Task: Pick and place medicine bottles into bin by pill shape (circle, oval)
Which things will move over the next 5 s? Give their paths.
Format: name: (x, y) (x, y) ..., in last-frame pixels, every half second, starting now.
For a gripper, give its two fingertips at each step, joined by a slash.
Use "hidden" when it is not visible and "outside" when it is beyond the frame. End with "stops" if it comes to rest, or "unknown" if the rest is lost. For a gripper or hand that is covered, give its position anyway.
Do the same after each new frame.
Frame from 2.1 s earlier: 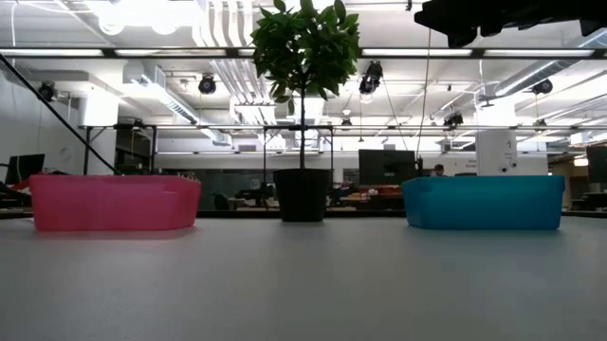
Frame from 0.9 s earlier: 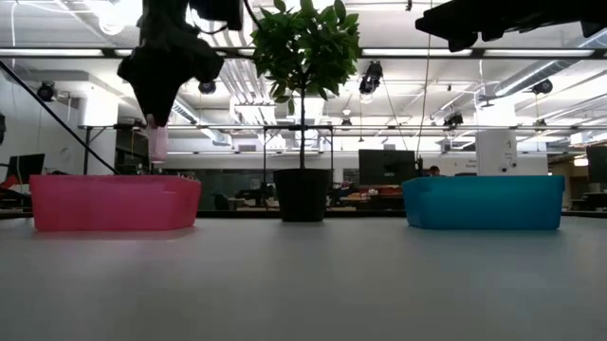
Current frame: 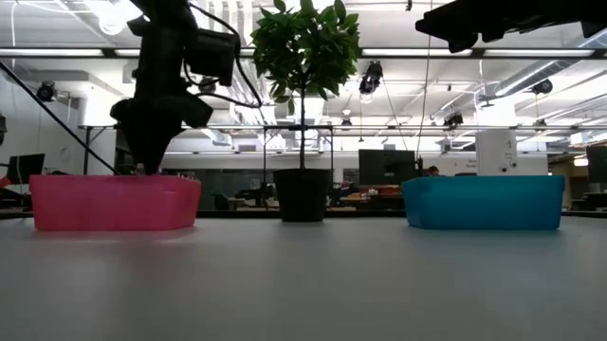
robot's left gripper: (142, 173)/(147, 174) (153, 183)/(159, 183) (152, 184)/(158, 184) (153, 185)/(159, 185) (151, 191)/(159, 193) (145, 179)/(155, 180) (187, 128)/(195, 124) (223, 11)/(214, 2) outside outside outside
robot's right gripper: (424, 19)/(416, 26) (424, 19)/(416, 27) (424, 20)/(416, 27) (424, 20)/(416, 27) (424, 21)/(417, 28) (424, 21)/(417, 28) (424, 21)/(417, 32) (413, 4)/(407, 25) outside/(430, 12) outside outside

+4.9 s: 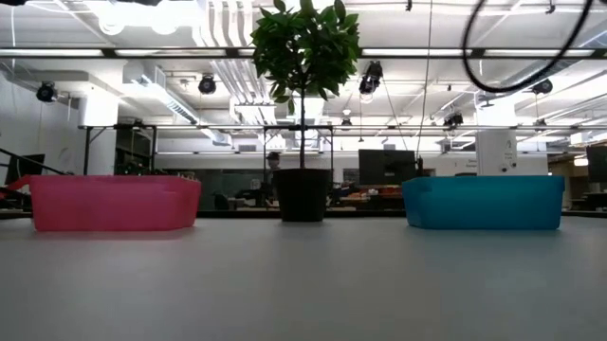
translucent peach medicine bottle: hidden hidden hidden hidden hidden (486, 147) (366, 108) (274, 86) (210, 71) (211, 73) (222, 45)
robot's left gripper: outside outside outside outside outside (223, 9)/(215, 2) (227, 63)/(222, 50) (216, 82)/(202, 61) (212, 107)/(198, 87) (213, 110)/(203, 95) (215, 100)/(210, 94)
robot's right gripper: outside outside outside outside outside (497, 123)/(503, 140) (378, 98)/(379, 111) (290, 73)/(290, 82) (228, 63)/(230, 69) (230, 66)/(230, 71) (227, 57)/(229, 66)

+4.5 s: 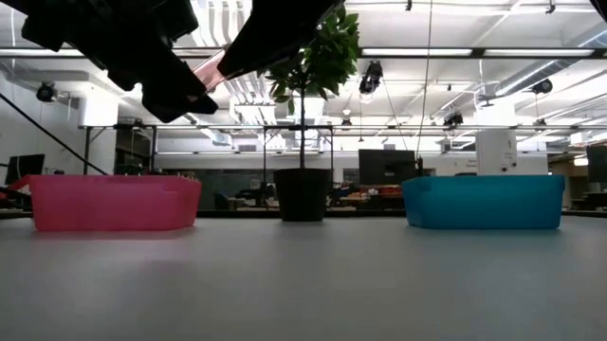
translucent peach medicine bottle: (211, 73) (222, 45) (232, 18) hidden (258, 3) (259, 3) (259, 4) (266, 17) (287, 43) (296, 53) (297, 53)
robot's left gripper: (213, 110)/(203, 95) (215, 100)/(210, 94) (234, 57)/(228, 49) (246, 12)/(240, 3) (272, 2)/outside (274, 4)/outside (274, 5)/outside (257, 25)/(240, 7) (272, 6)/outside (303, 32)/(298, 16) (303, 30)/(300, 20)
robot's right gripper: (230, 66)/(230, 71) (227, 57)/(229, 66) outside/(256, 0) outside outside outside outside (263, 7)/(266, 15) (288, 58)/(290, 64) stops

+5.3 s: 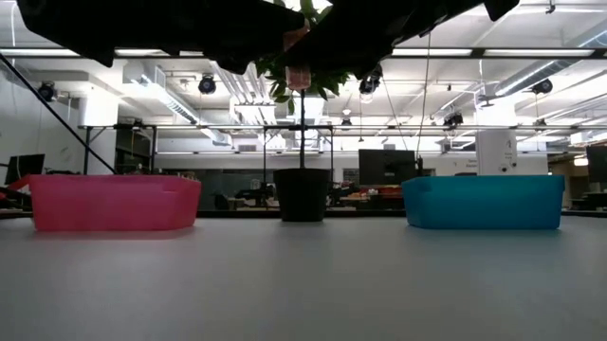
translucent peach medicine bottle: (297, 53) (253, 85) (208, 116) (180, 144) (161, 168) hidden hidden (160, 177) (170, 137) (185, 73) (202, 53)
robot's left gripper: (303, 29)/(301, 22) (298, 46)/(296, 41) (233, 94)/(233, 91) (185, 121)/(187, 121) (169, 149)/(172, 150) (161, 169)/(165, 171) (164, 176)/(168, 179) (166, 168)/(170, 170) (171, 145)/(175, 145) (191, 57)/(190, 49) (210, 26)/(207, 15)
robot's right gripper: (288, 60)/(290, 66) (289, 58)/(293, 70) (303, 52)/(306, 66) (304, 55)/(307, 68) (304, 57)/(307, 70) (304, 56)/(307, 69) (303, 55)/(307, 69) (304, 55)/(307, 69) (303, 55)/(307, 69) (271, 50)/(279, 65) (214, 52)/(229, 66)

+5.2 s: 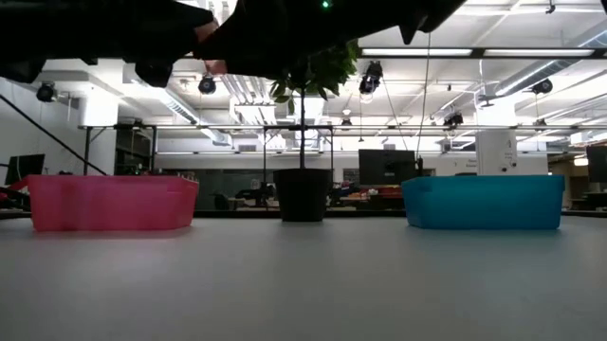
translucent peach medicine bottle: (210, 46) (209, 45) (212, 52) (224, 77) (240, 107) (248, 123) (247, 122) (245, 120) (247, 117) (235, 121) (160, 119)
robot's left gripper: (215, 32)/(212, 22) (214, 28)/(211, 17) (215, 30)/(210, 17) (217, 83)/(209, 67) (230, 116)/(226, 105) (248, 111)/(245, 101) (242, 106)/(241, 102) (242, 110)/(239, 103) (240, 110)/(239, 107) (233, 111)/(231, 107) (158, 108)/(156, 104)
robot's right gripper: (205, 53)/(221, 66) (211, 60)/(220, 67) (213, 65)/(221, 71) (248, 123)/(253, 125) (264, 142)/(268, 143) (264, 143)/(268, 143) (263, 142)/(267, 142) (261, 139)/(265, 139) (261, 139)/(265, 139) (258, 130)/(267, 133) (272, 107)/(281, 113)

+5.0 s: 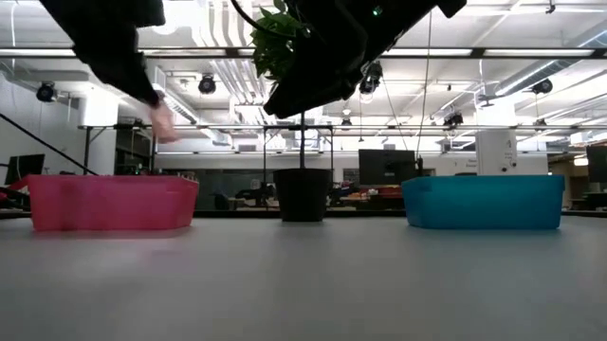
translucent peach medicine bottle: (161, 117) (141, 157) (154, 185) hidden hidden hidden hidden hidden hidden hidden hidden
robot's left gripper: (163, 107)/(162, 102) (141, 146)/(141, 147) (155, 171)/(158, 172) (157, 184)/(159, 186) (155, 185)/(157, 187) (152, 187)/(155, 189) (152, 179)/(156, 182) (162, 150)/(166, 146) (180, 44)/(190, 17) outside outside
robot's right gripper: (272, 107)/(281, 113) (272, 109)/(281, 114) (275, 112)/(283, 117) (275, 112)/(284, 117) (275, 113)/(284, 118) (276, 114)/(285, 119) (277, 115)/(286, 119) (281, 115)/(287, 118) (319, 93)/(320, 98) (358, 44)/(356, 57) (354, 46)/(352, 58)

